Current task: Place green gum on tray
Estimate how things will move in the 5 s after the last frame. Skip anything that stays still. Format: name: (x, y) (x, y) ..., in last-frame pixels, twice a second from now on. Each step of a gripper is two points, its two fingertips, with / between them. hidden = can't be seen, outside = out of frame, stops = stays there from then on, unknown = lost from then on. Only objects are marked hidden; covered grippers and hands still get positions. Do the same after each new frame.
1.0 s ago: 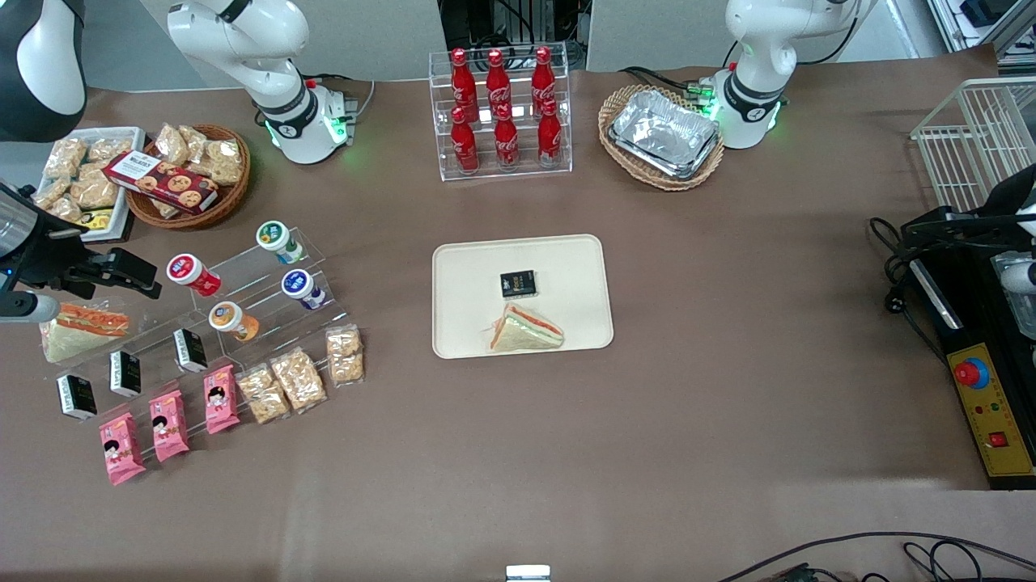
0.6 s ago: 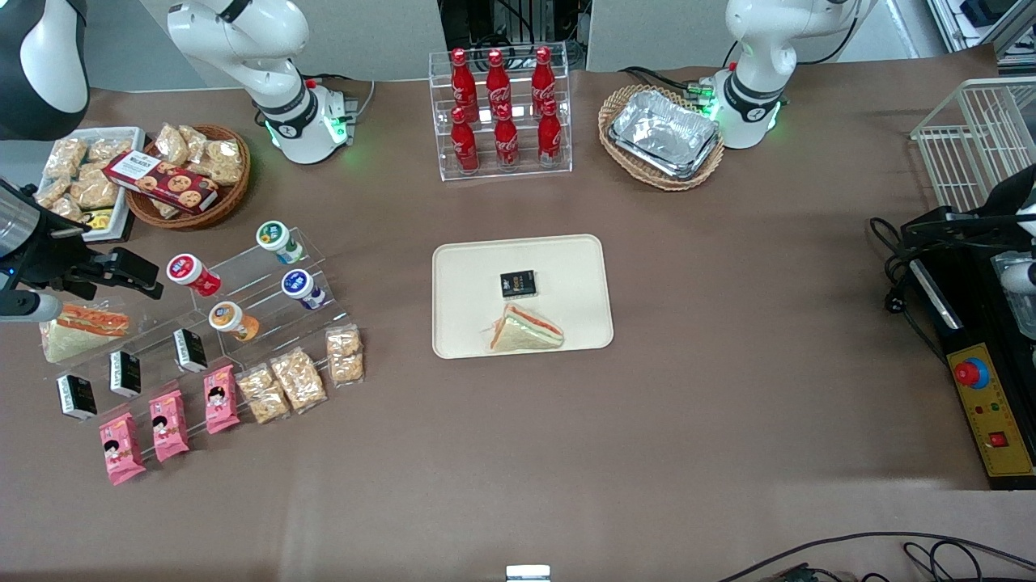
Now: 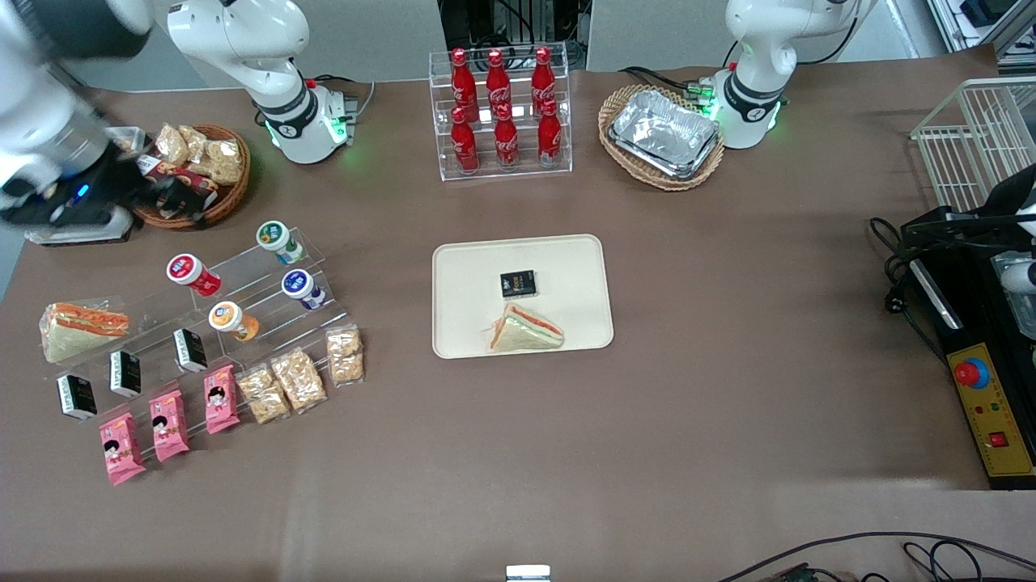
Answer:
green-lidded gum bottle: (278, 243) (278, 243) (278, 243) (278, 243) (278, 243) (278, 243) (278, 243) (255, 218) (341, 199) (418, 221) (448, 254)
gripper: (143, 228)/(200, 227) (168, 195)/(224, 197) (201, 217)/(251, 217) (235, 237)/(281, 236) (247, 242)/(292, 241) (258, 247)/(289, 246) (260, 247)/(287, 247) (236, 225)/(266, 223) (301, 183)/(335, 183) (416, 223)/(444, 224) (436, 256)/(461, 258)

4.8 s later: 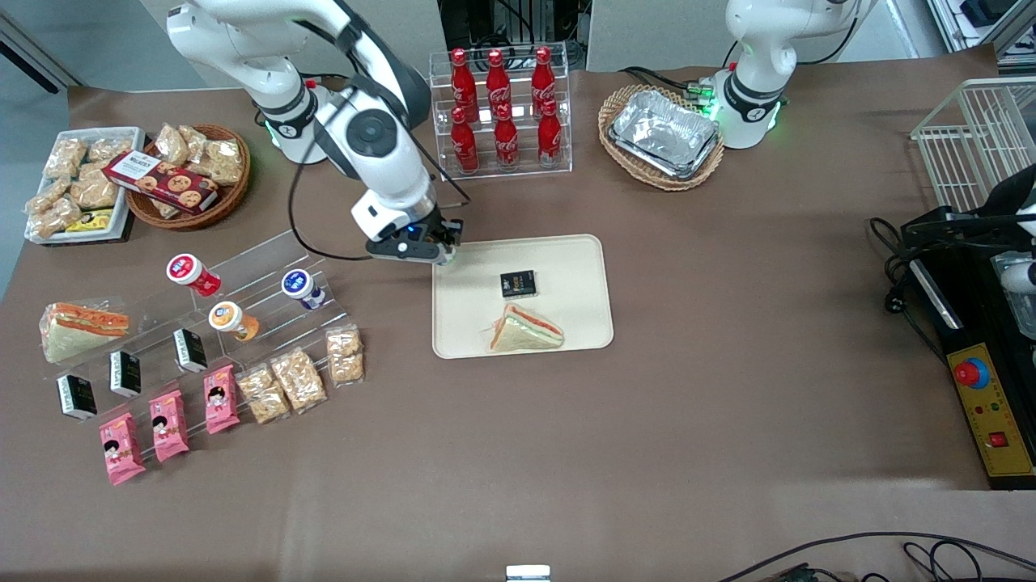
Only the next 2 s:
gripper: (425, 249)/(451, 251) (447, 263)/(471, 265) (446, 264)/(478, 267) (425, 258)/(468, 264) (310, 243)/(364, 245)

